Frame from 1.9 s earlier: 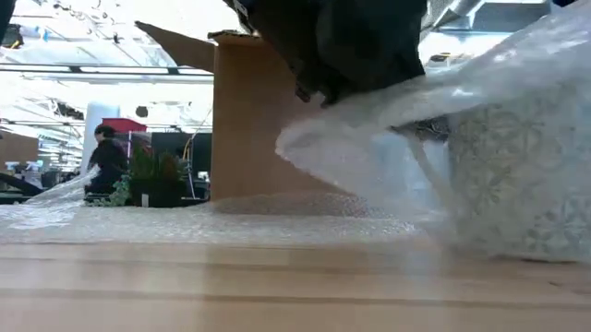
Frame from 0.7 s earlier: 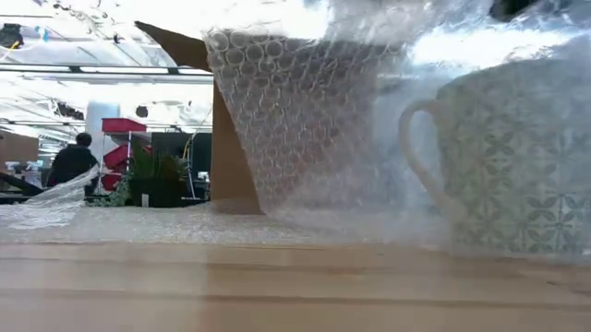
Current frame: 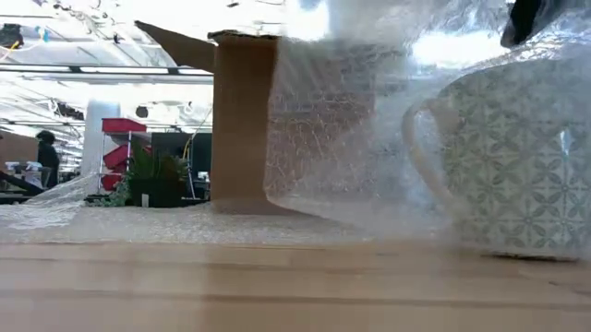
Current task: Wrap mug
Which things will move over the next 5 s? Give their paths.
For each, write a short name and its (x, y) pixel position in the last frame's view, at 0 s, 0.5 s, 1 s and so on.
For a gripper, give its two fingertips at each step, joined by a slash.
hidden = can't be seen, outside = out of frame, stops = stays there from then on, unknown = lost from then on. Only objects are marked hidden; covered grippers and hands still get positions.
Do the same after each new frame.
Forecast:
green patterned mug: (520, 159) (520, 159) (522, 158) (524, 157) (526, 160) (533, 160) (538, 161) (542, 162) stops
clear bubble wrap sheet: (439, 122) (439, 125) (441, 129) (443, 133) (457, 143) (454, 138) (453, 135) (455, 133) (457, 131) (457, 136) (457, 142)
right gripper: (503, 45)/(515, 44) (499, 68)/(515, 70) (496, 72)/(514, 74) (493, 76)/(513, 77) (506, 106)/(523, 106) (507, 78)/(523, 78) (515, 63)/(531, 63) (528, 57)/(543, 57) (540, 51)/(554, 51) (536, 61)/(551, 61) (526, 75)/(543, 75)

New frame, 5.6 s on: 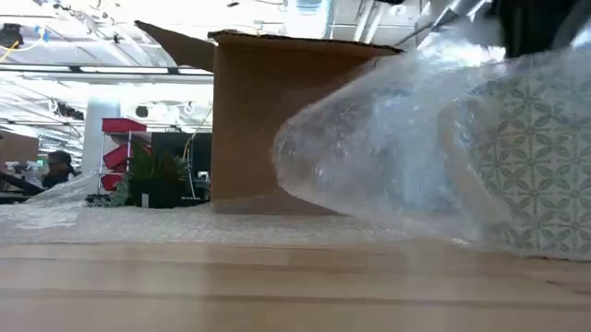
clear bubble wrap sheet: (457, 149) (462, 148) (459, 134) (464, 146) (472, 159) (474, 161) stops
left gripper: outside outside outside (502, 20)/(486, 25) (512, 55)/(499, 65) (508, 65)/(498, 77) (504, 73)/(493, 85) (498, 80)/(488, 92) (498, 81)/(488, 93) (500, 80)/(490, 92) (501, 77)/(490, 89)
right gripper: (515, 91)/(534, 91) (513, 111)/(531, 111) (502, 51)/(515, 49) (532, 97)/(546, 97) (539, 90)/(553, 89) (533, 72)/(545, 71) (532, 105)/(549, 105) (527, 96)/(544, 95) (531, 111)/(549, 111) (542, 121)/(559, 121) (540, 103)/(557, 103)

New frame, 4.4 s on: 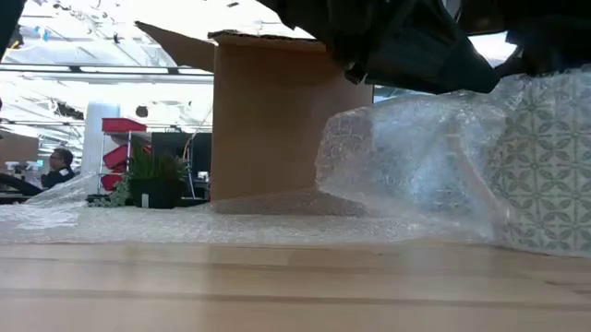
clear bubble wrap sheet: (476, 163) (476, 163) (477, 163) (477, 161) (476, 160) (475, 160) (477, 157) (475, 149) (480, 156) stops
left gripper: (500, 80)/(489, 92) (501, 77)/(490, 90) (502, 74)/(492, 88) (503, 66)/(494, 79) (506, 59)/(496, 73) (507, 58)/(497, 72) (477, 42)/(466, 56) (456, 40)/(444, 49) (431, 27)/(416, 42) (418, 25)/(401, 42) (416, 26)/(399, 42)
right gripper: (543, 125)/(560, 125) (541, 107)/(557, 107) (539, 108)/(556, 108) (544, 121)/(560, 121) (546, 118)/(562, 118) (556, 105)/(573, 105) (526, 94)/(543, 94) (515, 52)/(529, 53) (525, 100)/(542, 101) (536, 95)/(552, 95) (544, 92)/(560, 92)

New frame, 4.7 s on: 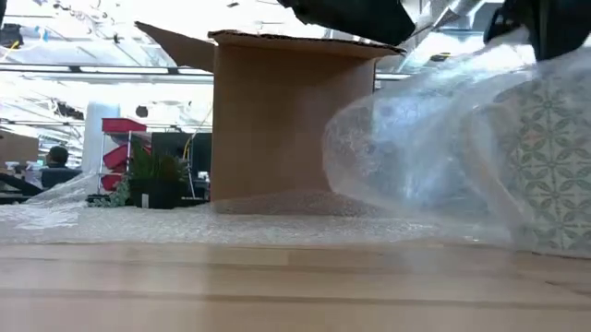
clear bubble wrap sheet: (480, 152) (485, 155) (488, 157) (486, 154) (492, 157) (489, 156) (489, 156) (493, 155) stops
left gripper: (416, 28)/(398, 44) (417, 24)/(400, 41) (418, 21)/(401, 38) (418, 18)/(399, 38) (417, 18)/(398, 38) (418, 17)/(400, 37) stops
right gripper: (540, 78)/(556, 78) (546, 100)/(562, 100) (550, 109)/(567, 108) (550, 83)/(567, 80) (549, 129)/(567, 129) outside (574, 23)/(587, 25) (557, 79)/(573, 80) (546, 108)/(564, 108) (561, 81)/(577, 80) (563, 97)/(580, 97)

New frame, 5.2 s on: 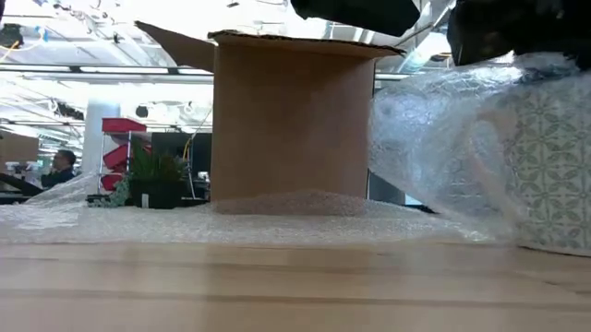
clear bubble wrap sheet: (495, 152) (495, 152) (493, 155) (489, 148) (487, 146) (486, 142) (489, 143) (492, 144) (505, 156) stops
left gripper: (420, 13)/(401, 34) (406, 24)/(389, 42) (375, 51)/(361, 64) (345, 55)/(334, 65) (311, 22)/(303, 39) (297, 23)/(289, 41) (298, 20)/(291, 39) (300, 18)/(293, 37) stops
right gripper: (559, 118)/(576, 118) (569, 47)/(585, 48) (544, 106)/(562, 106) (561, 87)/(578, 87) (560, 82)/(579, 80) (527, 38)/(553, 33) (529, 34)/(549, 31) (532, 30)/(544, 29) (536, 100)/(553, 100) (552, 77)/(569, 77) (540, 97)/(557, 96)

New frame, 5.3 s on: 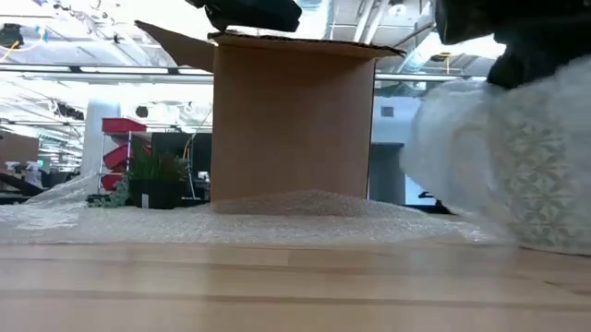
green patterned mug: (554, 168) (553, 168) (552, 168) (552, 168) (545, 168) (526, 168) (507, 169) (498, 169) stops
clear bubble wrap sheet: (511, 161) (513, 160) (513, 160) (513, 160) (514, 159) (509, 158) (496, 160) stops
left gripper: (302, 11)/(295, 31) (308, 9)/(301, 28) (357, 0)/(348, 14) (457, 45)/(442, 58) (502, 86)/(487, 98) (507, 90)/(488, 105) (491, 86)/(476, 98) (490, 80)/(477, 92) (482, 75)/(468, 88) (457, 70)/(444, 82) (432, 65)/(419, 77)
right gripper: (528, 120)/(546, 120) (530, 61)/(544, 61) outside outside (564, 31)/(582, 35) (569, 40)/(586, 41) (549, 88)/(566, 87) (523, 103)/(541, 103) (512, 101)/(530, 101) (507, 111)/(525, 111) (501, 122)/(519, 122)

